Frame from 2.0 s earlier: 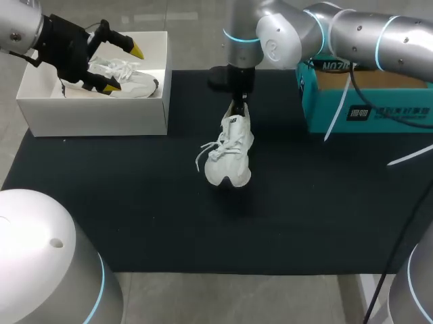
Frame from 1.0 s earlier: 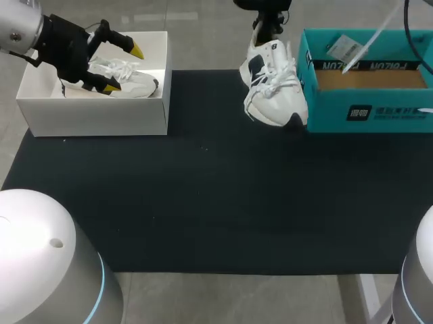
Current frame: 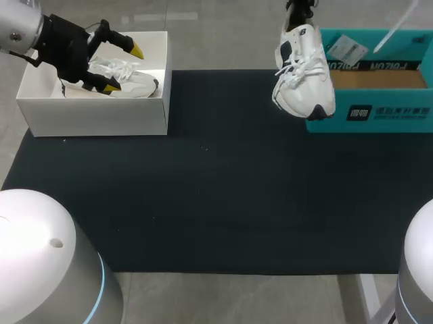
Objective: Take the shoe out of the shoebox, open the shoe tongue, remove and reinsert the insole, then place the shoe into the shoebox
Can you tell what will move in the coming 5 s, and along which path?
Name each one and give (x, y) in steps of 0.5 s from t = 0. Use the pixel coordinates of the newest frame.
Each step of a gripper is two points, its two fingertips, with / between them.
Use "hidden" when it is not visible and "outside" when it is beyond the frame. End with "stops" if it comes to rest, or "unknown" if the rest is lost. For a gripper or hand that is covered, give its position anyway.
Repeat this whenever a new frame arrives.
white sneaker with black logo: (305, 65) (371, 69) (371, 68) (384, 69) (416, 70) (426, 70) (413, 59) (402, 49) (397, 41) (393, 33) (391, 53)
right gripper: (295, 28)/(292, 21) (356, 30)/(352, 22) (357, 29)/(353, 22) (374, 29)/(370, 21) (416, 29)/(413, 20) outside outside outside outside outside outside

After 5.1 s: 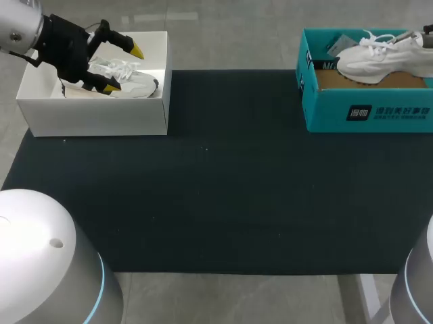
white sneaker with black logo: (390, 59) (388, 67) (384, 79) (379, 89) (377, 93) stops
left gripper: (120, 90)/(143, 59) (120, 90)/(143, 59) (120, 90)/(143, 59) (120, 90)/(143, 59) (120, 90)/(143, 59) (120, 90)/(143, 59) (120, 89)/(143, 58) (120, 88)/(142, 56) (115, 76)/(132, 42) (106, 57)/(115, 20) (111, 50)/(109, 13)
right gripper: outside outside (430, 72)/(432, 73) (425, 87)/(432, 88) (420, 92)/(432, 93) (417, 76)/(432, 80) (414, 67)/(432, 74) (412, 68)/(432, 77) stops

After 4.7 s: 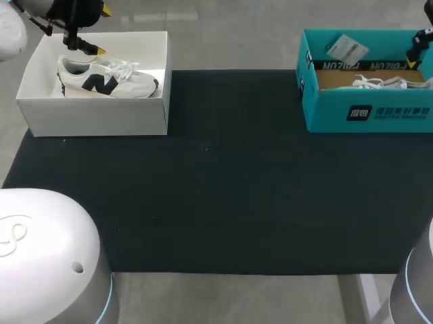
left gripper: (106, 53)/(111, 16) (114, 48)/(108, 11) (94, 51)/(92, 14) (77, 53)/(81, 18) (67, 54)/(82, 23) (57, 57)/(77, 31) (50, 58)/(75, 38) (49, 55)/(75, 44) (47, 52)/(76, 50) (48, 53)/(71, 56) (50, 59)/(65, 62)

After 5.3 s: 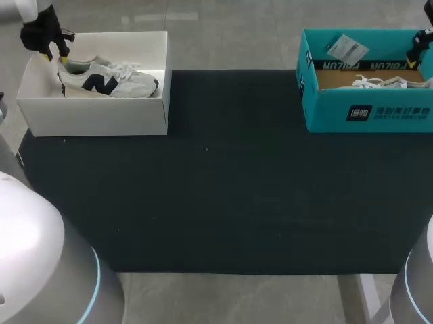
white sneaker with black logo: (106, 80) (106, 80) (106, 80) (105, 73) (98, 54) (86, 31) (75, 17) (72, 13) (78, 11) (105, 14) (148, 43)
left gripper: (49, 61)/(64, 65) (53, 66)/(68, 70) (57, 73)/(68, 74) (58, 72)/(66, 71) (53, 58)/(61, 56) (39, 34)/(47, 31) (25, 15)/(34, 12) (21, 9)/(30, 7) (25, 8)/(34, 6) (45, 14)/(55, 10) (81, 38)/(93, 34)

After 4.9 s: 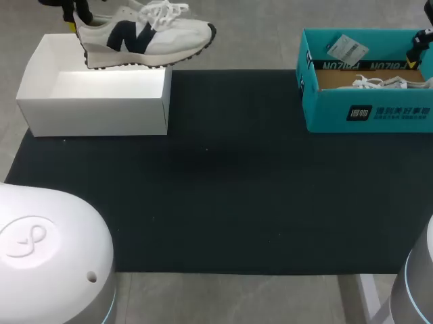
white sneaker with black logo: (141, 37) (172, 66) (209, 98) (242, 128) (260, 142) (268, 154) (265, 168) (259, 187) stops
left gripper: (76, 33)/(88, 28) (102, 59)/(114, 55) (135, 92)/(148, 87) (169, 131)/(181, 124) (189, 146)/(201, 140) (199, 159)/(210, 152) (202, 171)/(212, 166) (204, 192)/(212, 187) (199, 192)/(222, 182) (193, 184)/(230, 169) (177, 176)/(215, 161)

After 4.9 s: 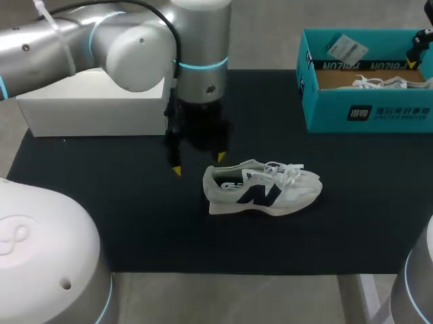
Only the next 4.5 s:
left gripper: (180, 176)/(219, 162) (165, 178)/(200, 155) (163, 183)/(193, 154) (164, 186)/(189, 151) (173, 179)/(183, 142) (177, 182)/(188, 146) (183, 193)/(187, 163) (196, 202)/(193, 173) (210, 206)/(204, 177) (220, 206)/(214, 179)

